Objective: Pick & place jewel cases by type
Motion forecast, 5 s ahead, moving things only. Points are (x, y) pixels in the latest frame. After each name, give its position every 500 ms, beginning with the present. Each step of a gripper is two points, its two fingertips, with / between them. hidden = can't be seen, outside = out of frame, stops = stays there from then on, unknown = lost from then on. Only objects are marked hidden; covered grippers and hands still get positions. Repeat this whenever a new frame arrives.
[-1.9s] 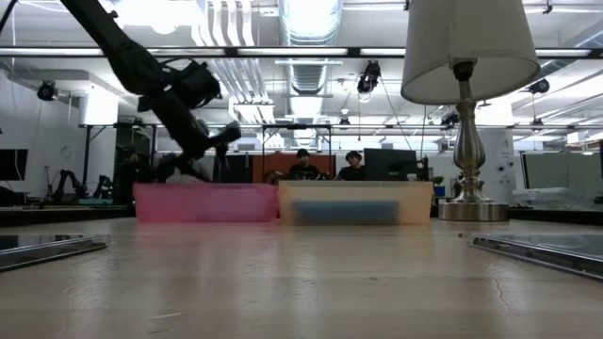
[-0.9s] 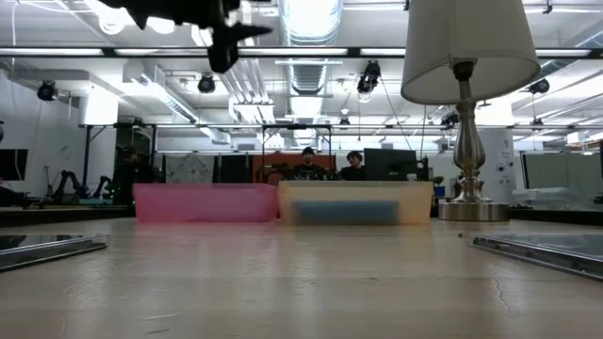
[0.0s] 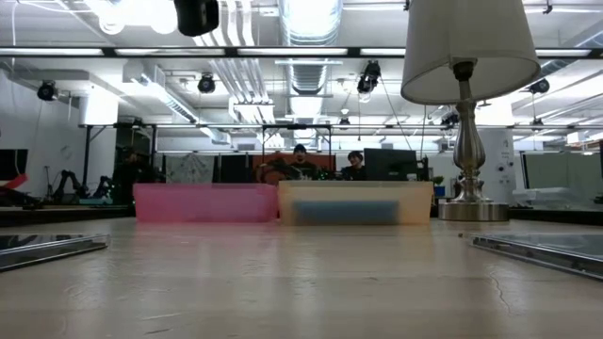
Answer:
clear jewel case with black tray: (565, 254) (565, 254) (565, 254) (565, 254) (565, 254) (565, 254) (565, 254) (535, 257) (497, 262) (484, 264) (484, 264)
robot's left gripper: outside outside (365, 24)/outside (386, 18)/outside (385, 21)/outside (384, 24)/outside (384, 22)/outside (387, 16)/outside (365, 64)/(385, 21) (359, 50)/(378, 8) (284, 66)/(311, 29)
robot's right gripper: outside outside outside outside outside outside outside outside (552, 195)/(597, 237) (529, 169)/(566, 215) (495, 108)/(514, 161)

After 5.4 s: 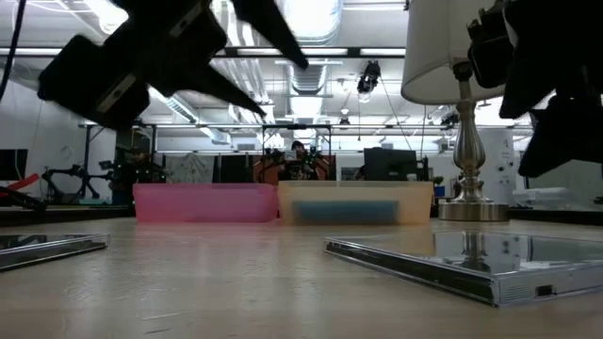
clear jewel case with black tray: (484, 264) (484, 264) (484, 264) (484, 264) (484, 264) (484, 263) (481, 258) (476, 254) (471, 251) stops
robot's left gripper: (272, 93)/(305, 54) (287, 177)/(329, 129) (342, 223)/(373, 184) (344, 223)/(344, 223) (334, 241)/(334, 241) (331, 249)/(332, 249) (346, 246)/(346, 246) (352, 245)/(352, 245) (322, 267)/(322, 267) (306, 281)/(306, 281) (301, 283)/(301, 283)
robot's right gripper: (507, 122)/(525, 172) (538, 158)/(556, 197) (541, 160)/(556, 199) (580, 193)/(593, 220) (590, 195)/outside (590, 226)/outside (584, 219)/outside (579, 215)/outside (518, 213)/(561, 247) (537, 220)/(577, 244) (515, 215)/(548, 237)

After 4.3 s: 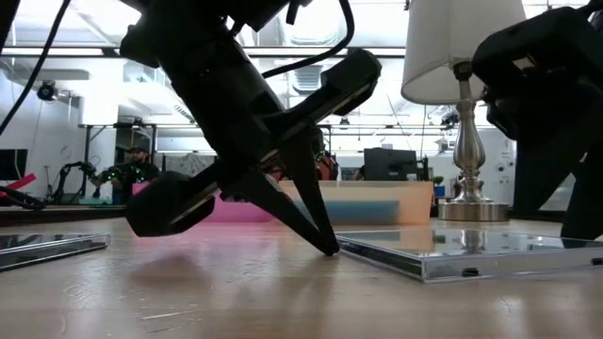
clear jewel case with black tray: (472, 252) (470, 252) (468, 252) (467, 252) (467, 252) (466, 252) (462, 247) (462, 242) (462, 218) (459, 188) (446, 179)
robot's left gripper: (316, 274)/(316, 274) (297, 286)/(297, 286) (302, 281)/(302, 281) (314, 284)/(314, 284) (328, 282)/(328, 282) (330, 280)/(330, 280) (327, 282)/(327, 282) (324, 285)/(324, 284) stops
robot's right gripper: (525, 217)/(568, 246) (532, 218)/(566, 240) (485, 207)/(518, 230) (487, 212)/(521, 234) (490, 218)/(523, 240) (482, 219)/(516, 248) (472, 190)/(503, 225) (491, 171)/(524, 213) (486, 133)/(516, 179) (462, 101)/(492, 150) (425, 63)/(455, 112)

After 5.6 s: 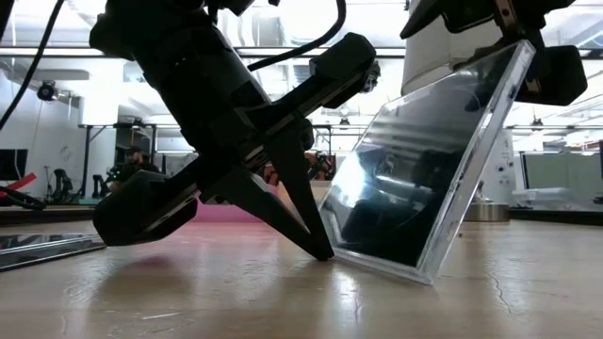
clear jewel case with black tray: (426, 168) (433, 168) (451, 175) (458, 176) (461, 175) (465, 174) (470, 175) (474, 172) (449, 161) (405, 128) (368, 56)
robot's left gripper: (323, 286)/(323, 286) (329, 282)/(329, 282) (327, 283)/(327, 283) (328, 283)/(328, 283) (328, 281)/(328, 281) (330, 276)/(330, 276) (320, 283)/(330, 277) (315, 275)/(347, 253) (267, 254)/(294, 234) (208, 251)/(228, 228) (231, 162)/(242, 139)
robot's right gripper: (403, 48)/(432, 98) (396, 53)/(426, 102) (431, 85)/(463, 133) (446, 103)/(462, 127) (452, 112)/(460, 123) (461, 119)/(469, 129) (470, 124)/(477, 135) (470, 125)/(477, 135) (447, 118)/(449, 122) (411, 95)/(413, 98) (383, 47)/(385, 50)

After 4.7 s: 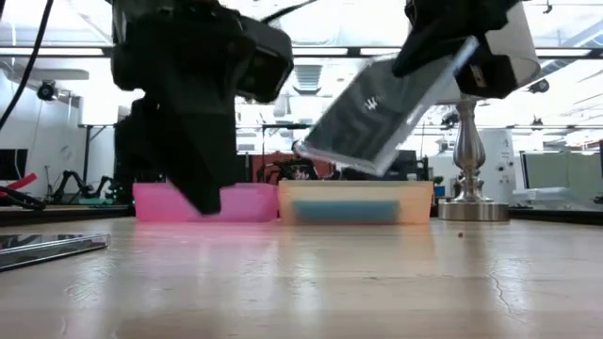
clear jewel case with black tray: (386, 109) (356, 21) hidden hidden hidden hidden hidden hidden hidden hidden hidden
robot's left gripper: (204, 215)/(218, 191) (245, 128)/(255, 107) (249, 36)/(256, 13) (245, 9)/outside (244, 17)/outside (238, 47)/(246, 27) (244, 38)/(252, 18) (245, 30)/(253, 9) (253, 18)/outside (258, 15)/outside (261, 9)/outside
robot's right gripper: (396, 78)/(398, 80) (373, 9)/(374, 12) outside outside outside outside outside outside outside outside outside

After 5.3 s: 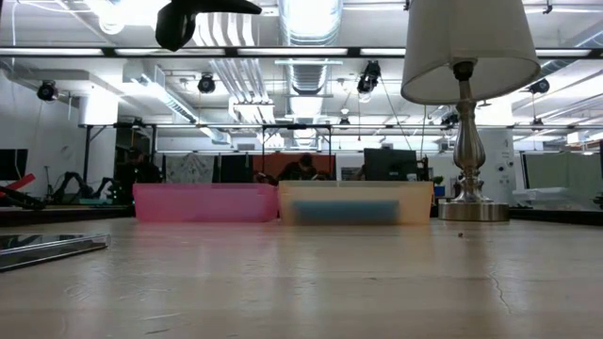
clear jewel case with black tray: hidden hidden (318, 30) (309, 26) (277, 12) (242, 2) hidden hidden hidden hidden hidden
robot's left gripper: (261, 9)/outside (262, 7)/outside outside (221, 8)/outside (200, 18)/(204, 5) outside outside outside outside outside outside
robot's right gripper: outside outside (332, 2)/(333, 2) (317, 5)/(318, 6) outside outside outside outside outside outside outside

